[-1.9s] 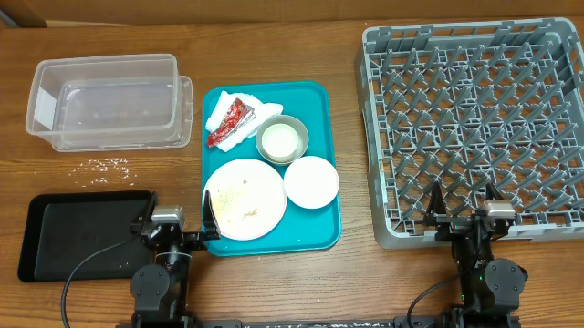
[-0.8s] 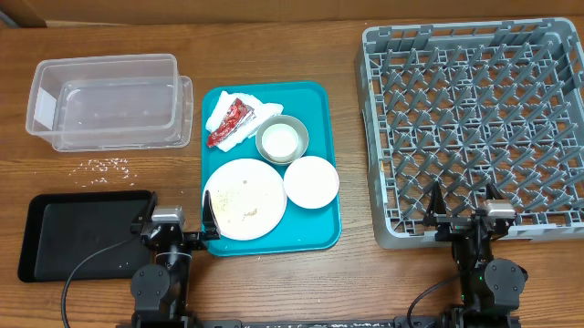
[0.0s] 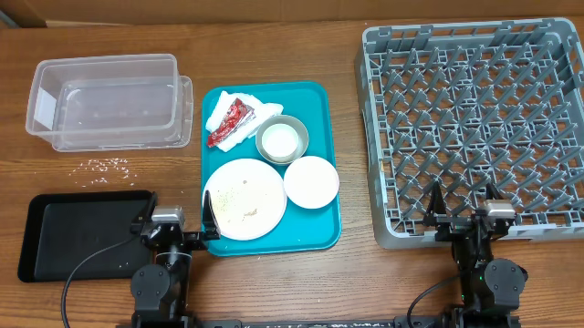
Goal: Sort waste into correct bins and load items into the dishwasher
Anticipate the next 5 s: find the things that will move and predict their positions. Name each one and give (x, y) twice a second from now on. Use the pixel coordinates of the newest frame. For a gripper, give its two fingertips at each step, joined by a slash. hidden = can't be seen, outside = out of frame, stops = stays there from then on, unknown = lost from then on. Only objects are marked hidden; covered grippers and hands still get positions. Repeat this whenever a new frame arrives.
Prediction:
left gripper: (153, 192)/(207, 191) (153, 192)/(207, 191) (153, 192)/(207, 191) (155, 191)/(208, 190) (174, 184)/(219, 196) (175, 167)/(224, 183) (215, 101)/(225, 135) (240, 88)/(239, 122) (231, 99)/(244, 113) (230, 117)/(250, 126) (230, 117)/(250, 126)

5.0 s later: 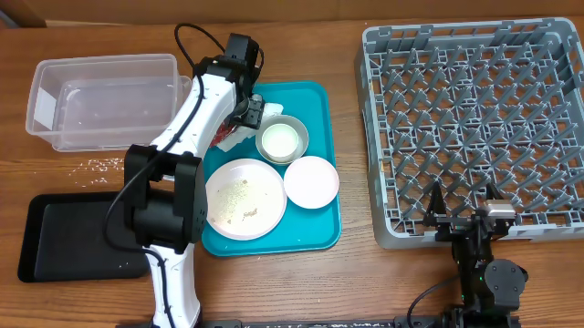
red foil wrapper: (230, 122) (230, 122) (230, 122) (230, 125) (230, 128) (229, 133) (231, 134) (218, 103) (159, 110) (138, 100) (141, 122)
left gripper: (230, 117)/(250, 126) (229, 116)/(248, 125) (229, 116)/(248, 126) (230, 122)/(245, 129) (231, 126)/(242, 131) (231, 128)/(238, 131) (233, 124)/(239, 127) (218, 92)/(224, 94) (157, 99)/(163, 97) (133, 91)/(140, 88) (115, 94)/(134, 80)

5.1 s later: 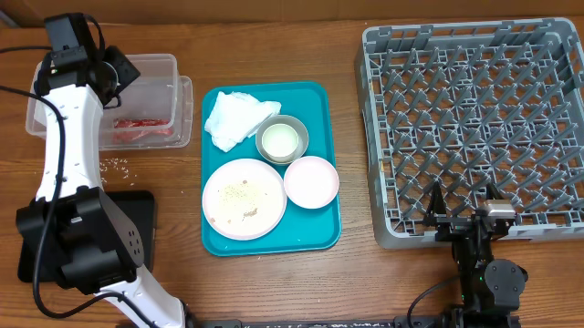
large crumpled white napkin: (239, 114) (239, 114) (239, 114) (239, 114) (239, 114) (239, 114) (239, 114) (241, 116) (241, 109) (238, 85) (162, 79)
left gripper: (111, 95)/(133, 78) (194, 74)/(201, 56) (213, 91)/(229, 90) (222, 112)/(243, 116) (223, 121)/(245, 125) (223, 122)/(245, 125) (223, 124)/(243, 126) (225, 127)/(238, 128) (224, 112)/(234, 113) (222, 82)/(231, 82) (152, 73)/(160, 69)

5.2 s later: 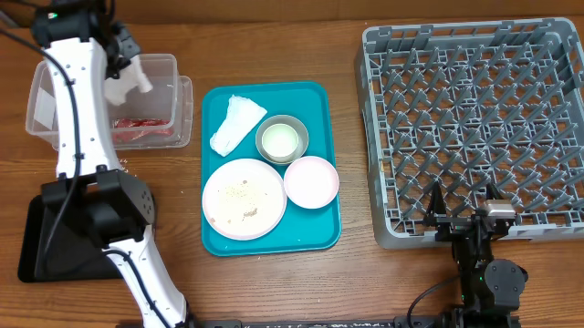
large crumpled white napkin: (124, 79) (126, 91) (131, 97) (135, 102) stops
folded white napkin: (237, 125) (237, 125) (237, 125) (237, 125) (237, 125) (237, 126) (231, 121) (209, 84) (122, 84) (111, 103) (112, 109)
left gripper: (117, 72)/(124, 67) (115, 86)/(128, 77) (144, 81)/(160, 71) (182, 71)/(199, 60) (221, 93)/(247, 97) (227, 122)/(249, 126) (228, 117)/(237, 119) (204, 70)/(213, 69) (111, 72)/(120, 65) (99, 85)/(116, 71) (94, 102)/(117, 84)

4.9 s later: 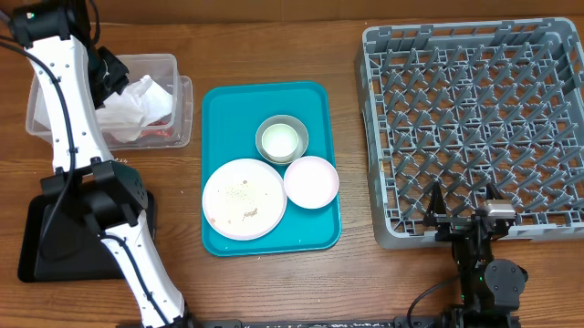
left gripper: (101, 105)/(123, 87) (76, 104)/(101, 81) (93, 144)/(120, 120) (111, 164)/(144, 138) (82, 171)/(111, 141) (57, 177)/(82, 143) stops
right gripper: (436, 183)/(490, 183) (436, 183)/(490, 183) (436, 183)/(490, 183) (437, 183)/(491, 183) (441, 182)/(496, 184) (443, 181)/(498, 183) (430, 191)/(485, 175) (437, 206)/(493, 169) (409, 156)/(453, 117) (299, 102)/(319, 65) (222, 131)/(246, 102)

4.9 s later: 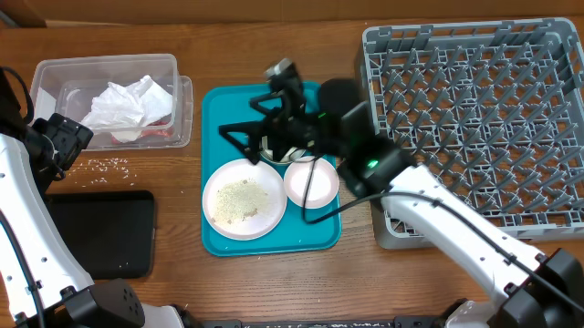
right gripper: (220, 129)/(250, 101) (233, 139)/(228, 108) (229, 146)/(228, 116) (240, 144)/(243, 114) (247, 151)/(265, 121) (253, 154)/(279, 127) (256, 155)/(283, 130) (258, 155)/(285, 132) (259, 154)/(286, 133) (260, 148)/(287, 128) (261, 140)/(288, 120)

